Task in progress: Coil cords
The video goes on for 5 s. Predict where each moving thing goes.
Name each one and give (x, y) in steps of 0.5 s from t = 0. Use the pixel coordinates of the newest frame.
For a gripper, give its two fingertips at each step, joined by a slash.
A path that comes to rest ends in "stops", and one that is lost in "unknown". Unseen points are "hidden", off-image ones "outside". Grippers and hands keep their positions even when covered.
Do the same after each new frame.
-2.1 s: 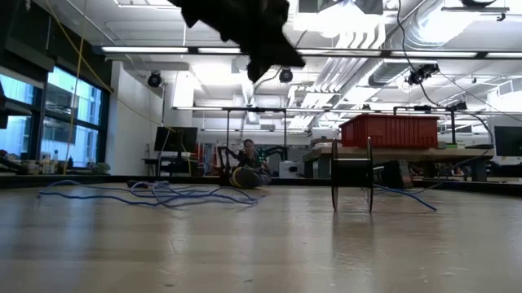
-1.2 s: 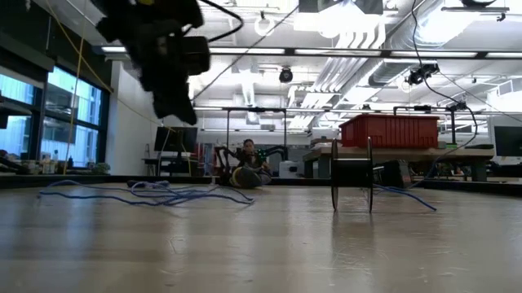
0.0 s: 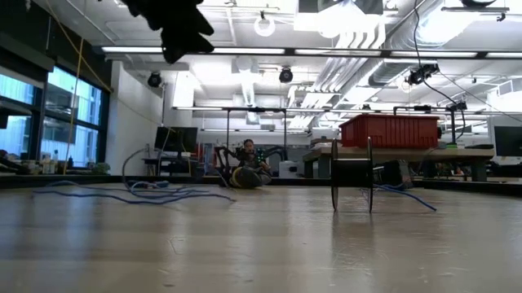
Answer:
blue cord: (215, 173) (219, 172) (223, 171) (224, 171) (220, 173) (222, 174) (222, 172) (223, 169) (220, 167) (218, 163) (219, 161)
robot's left gripper: (212, 51)/(211, 36) (291, 9)/outside outside (309, 13)/(309, 13) (247, 62)/(247, 62) (266, 1)/outside outside outside outside outside outside
robot's right gripper: outside outside outside outside outside outside outside outside outside outside (267, 16)/(272, 26)

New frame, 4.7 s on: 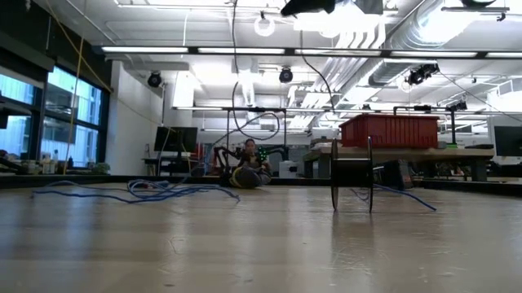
blue cord: (219, 161) (219, 161) (214, 166) (208, 167) (208, 169) (215, 166) (217, 165) (217, 165) (205, 166) (197, 167) (195, 167)
robot's left gripper: outside outside outside outside outside outside (276, 12)/outside (289, 24)/(291, 14) (255, 15)/(255, 15) outside outside
robot's right gripper: (278, 0)/(283, 16) (269, 18)/(270, 21) (294, 26)/(294, 26) (314, 17)/(314, 17) (321, 19)/(321, 19) (305, 2)/(305, 2) (301, 3)/(301, 3) (300, 1)/(300, 1) (301, 0)/(304, 8) (332, 37)/(326, 49) (305, 42)/(304, 46)

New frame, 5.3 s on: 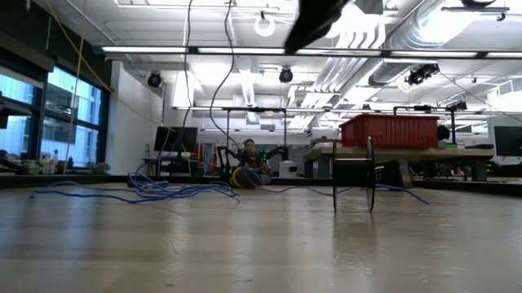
blue cord: (194, 168) (193, 168) (191, 168) (191, 168) (193, 169) (195, 171) (201, 171) (209, 171) (208, 171) (206, 171) (204, 170)
black spool: (354, 174) (354, 174) (354, 174) (354, 174) (354, 174) (352, 174) (350, 174) (351, 174) (350, 174) (357, 174) (371, 174)
robot's left gripper: outside outside outside outside outside outside (175, 2)/outside (297, 6)/outside (315, 39)/(326, 20) (313, 32)/(314, 32) (298, 56)/(300, 54)
robot's right gripper: (286, 50)/(290, 55) (242, 72)/(254, 83) (214, 95)/(228, 107) (218, 103)/(227, 110) (220, 106)/(225, 110) (282, 64)/(282, 65) (345, 28)/(345, 28) (345, 31)/(345, 31) (342, 25)/(342, 25) outside outside

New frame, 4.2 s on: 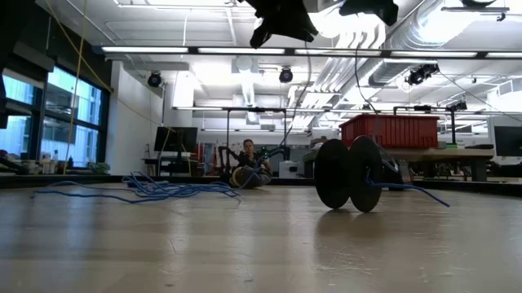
blue cord: (208, 171) (205, 171) (203, 170) (201, 170) (201, 169) (201, 168) (201, 168) (195, 171) (182, 172) (174, 171) (172, 170)
black spool: (349, 174) (363, 174) (377, 174) (391, 174) (404, 175) (415, 175) (420, 175) (425, 174) (405, 174) (381, 171) (366, 166)
robot's left gripper: (312, 38)/(316, 32) (310, 35)/(311, 34) (290, 75)/(293, 73) (208, 112)/(210, 111) outside (301, 6)/outside (306, 7)/outside (292, 8)/(292, 8) outside outside outside
robot's right gripper: (341, 16)/(341, 16) outside outside outside outside outside outside outside (379, 38)/(380, 48) (364, 130)/(369, 133) (338, 166)/(344, 164)

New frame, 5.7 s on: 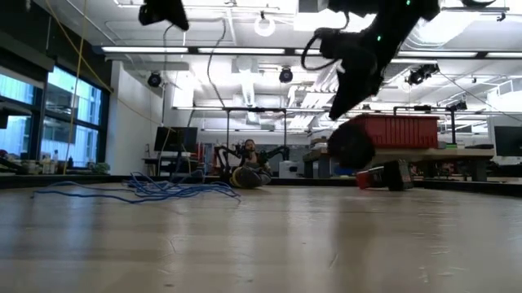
black spool: (352, 146) (380, 99) (380, 69) (374, 58) (374, 56) (374, 25) (373, 3) (374, 7) (370, 6) (368, 6) hidden
robot's left gripper: (186, 30)/(187, 29) (189, 71)/(194, 61) (298, 25)/(303, 1) (320, 34)/(325, 10) (320, 43)/(322, 35) (318, 42)/(318, 42) (312, 51)/(316, 38) (315, 39)/(322, 26) (336, 40)/(344, 25) (321, 76)/(321, 76) (300, 96)/(300, 96)
robot's right gripper: (332, 123)/(332, 123) (361, 71)/(361, 71) (356, 41)/(356, 41) (349, 29)/(349, 29) (349, 28)/(349, 28) outside outside outside outside outside outside

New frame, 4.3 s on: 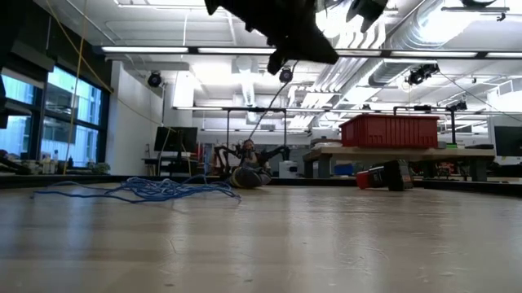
blue cord: (174, 173) (176, 173) (179, 173) (182, 173) (184, 172) (184, 172) (184, 172) (185, 173) (184, 184) (184, 190) (186, 190)
black spool: (368, 6) hidden hidden hidden hidden hidden hidden hidden (415, 155) (375, 176) (375, 176)
robot's left gripper: (335, 59)/(336, 58) (308, 89)/(308, 89) (317, 57)/(318, 55) (323, 39)/(329, 28) (336, 49)/(343, 40) (340, 66)/(346, 59) (342, 63)/(342, 63) (305, 94)/(305, 94) (289, 107)/(289, 107) (251, 113)/(251, 109) (266, 69)/(270, 58)
robot's right gripper: outside outside outside outside outside outside outside outside outside outside (373, 101)/(387, 108)

